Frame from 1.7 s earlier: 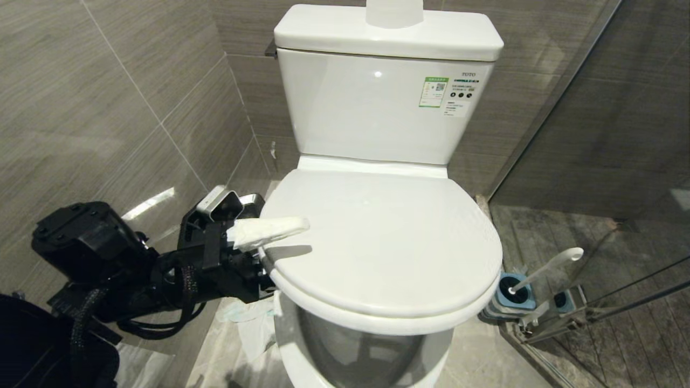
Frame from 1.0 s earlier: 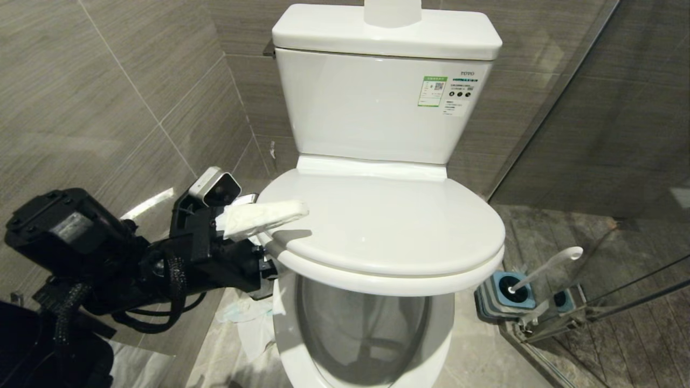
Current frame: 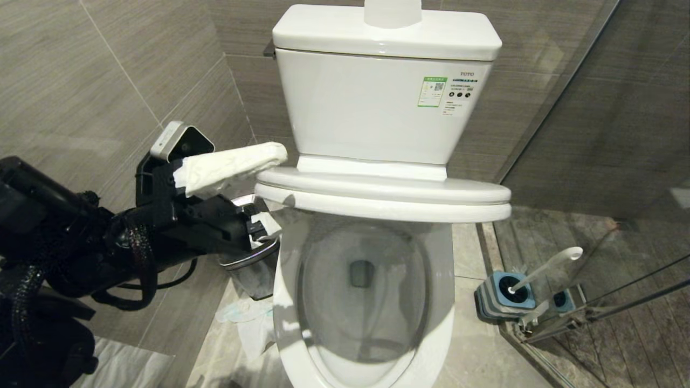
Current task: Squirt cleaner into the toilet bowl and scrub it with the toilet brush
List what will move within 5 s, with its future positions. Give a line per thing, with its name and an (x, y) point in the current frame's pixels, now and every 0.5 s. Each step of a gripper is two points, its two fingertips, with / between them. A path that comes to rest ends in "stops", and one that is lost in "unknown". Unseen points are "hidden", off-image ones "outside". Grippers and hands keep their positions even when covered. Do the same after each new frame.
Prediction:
white toilet lid and seat: (383, 195) (384, 175) (385, 156) (388, 141) (387, 123) (387, 107) (386, 93) (386, 80) (385, 76) stops
robot's left gripper: (314, 200)/(280, 147) (309, 166)/(268, 101) (306, 159)/(279, 118) (316, 161)/(312, 151) (321, 147)/(324, 142) (316, 102)/(321, 92) (319, 72)/(335, 72) (320, 65)/(346, 77) (307, 70)/(334, 85) (311, 85)/(338, 98) (313, 100)/(340, 116)

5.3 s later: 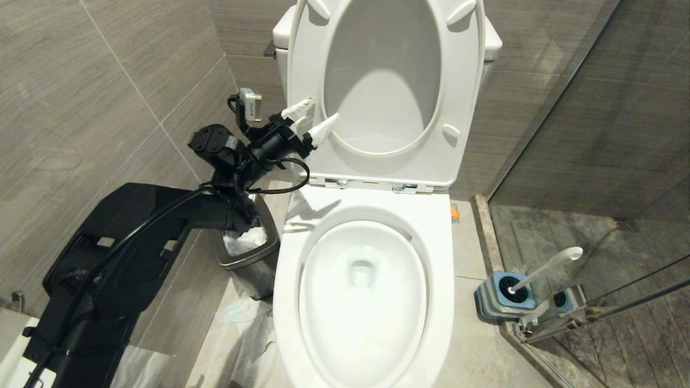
robot's left gripper: (313, 99)/(339, 114) (304, 73)/(332, 79) (291, 79)/(321, 71) (188, 69)/(231, 62) (71, 44)/(126, 36) (3, 21)/(73, 35) outside outside stops

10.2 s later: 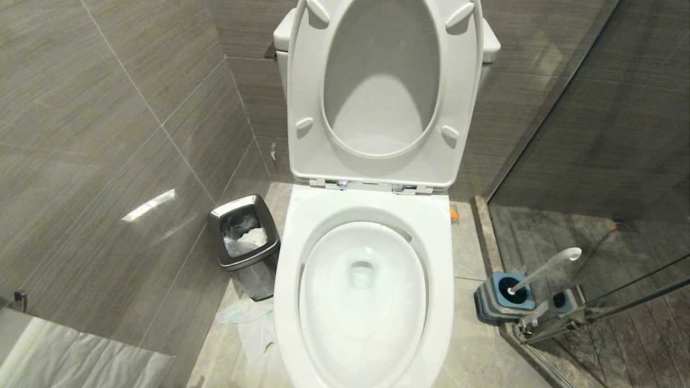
white toilet lid and seat: (384, 71) (384, 71) (384, 71) (384, 71) (384, 71) (384, 71) (384, 70) (391, 50) (398, 33) (404, 21) (409, 13)

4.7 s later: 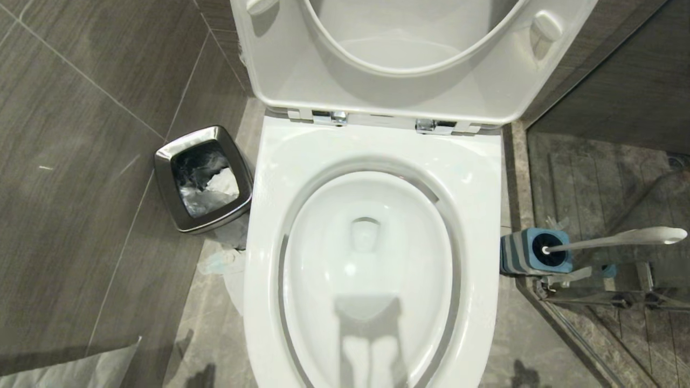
white toilet lid and seat: (406, 16) (411, 11) (412, 10) (419, 6) (427, 2) stops
robot's right gripper: outside outside outside outside outside outside outside outside outside (599, 285)/(600, 285) (513, 246)/(514, 246)

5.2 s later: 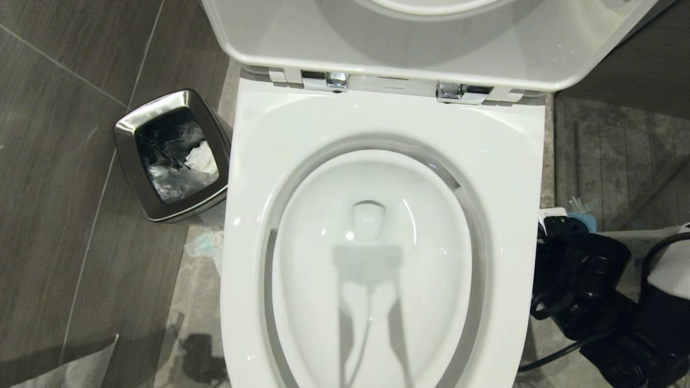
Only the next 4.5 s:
robot's right gripper: (504, 236)/(505, 236) (497, 238)/(498, 238) (494, 241)/(500, 241) (481, 232)/(513, 233) (477, 216)/(517, 218) (469, 202)/(512, 203) (463, 187)/(505, 187) (461, 176)/(503, 174) (458, 172)/(500, 168) (459, 160)/(501, 157)

